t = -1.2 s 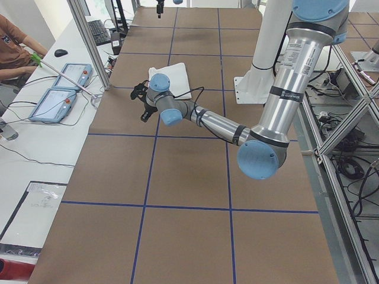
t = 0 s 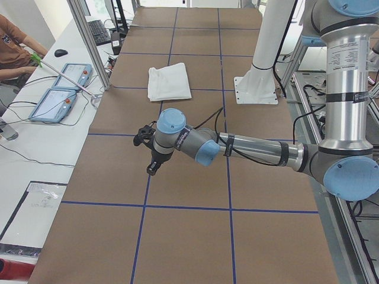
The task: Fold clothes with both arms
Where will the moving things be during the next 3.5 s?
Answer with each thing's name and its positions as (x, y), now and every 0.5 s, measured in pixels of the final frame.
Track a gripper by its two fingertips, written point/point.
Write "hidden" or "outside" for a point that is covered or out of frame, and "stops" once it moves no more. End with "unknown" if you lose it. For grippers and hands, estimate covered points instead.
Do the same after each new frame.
robot's left gripper: (153, 173)/(160, 162) (152, 178)/(159, 167) (155, 177)/(161, 164) (150, 181)/(159, 163) (150, 191)/(160, 172) (152, 200)/(162, 181) stops
robot's right gripper: (184, 3)/outside (183, 7)/(183, 3) (183, 12)/(183, 7) (183, 13)/(183, 8) (184, 14)/(184, 9) (184, 13)/(185, 8) stops

